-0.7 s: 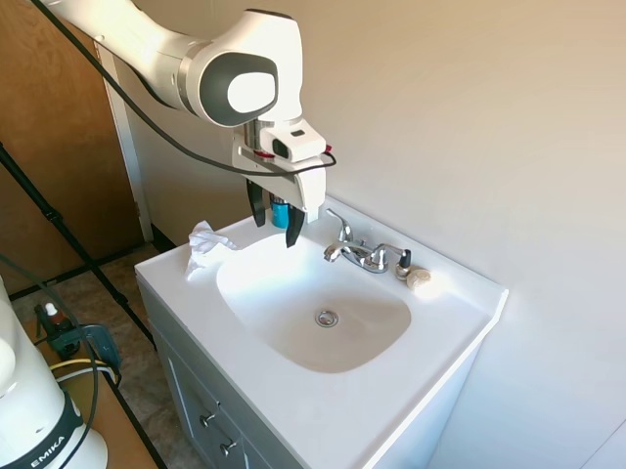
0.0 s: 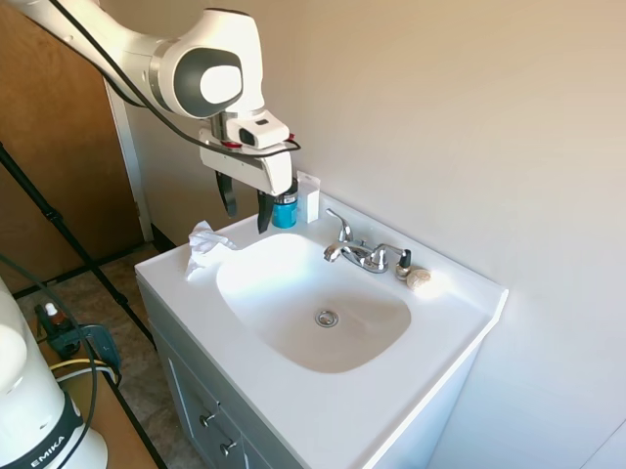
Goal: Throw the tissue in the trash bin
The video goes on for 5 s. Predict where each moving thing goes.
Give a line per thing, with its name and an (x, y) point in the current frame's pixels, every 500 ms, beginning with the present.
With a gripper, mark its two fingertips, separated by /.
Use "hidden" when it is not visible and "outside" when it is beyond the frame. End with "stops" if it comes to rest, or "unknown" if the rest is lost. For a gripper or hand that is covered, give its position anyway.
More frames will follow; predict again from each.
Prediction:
crumpled white tissue: (206, 248) (206, 248) (206, 248) (206, 248) (205, 248) (201, 246) (191, 204) (186, 216) (186, 224) (188, 229) hidden
gripper: (262, 228)/(234, 214) (220, 227)/(195, 217) (216, 245)/(192, 235) (215, 250)/(191, 240) (212, 247)/(195, 240) (205, 242)/(200, 239) (192, 192)/(191, 192) (182, 211)/(182, 211) (183, 223)/(183, 223) (188, 224)/(184, 224) (193, 227)/(179, 224)

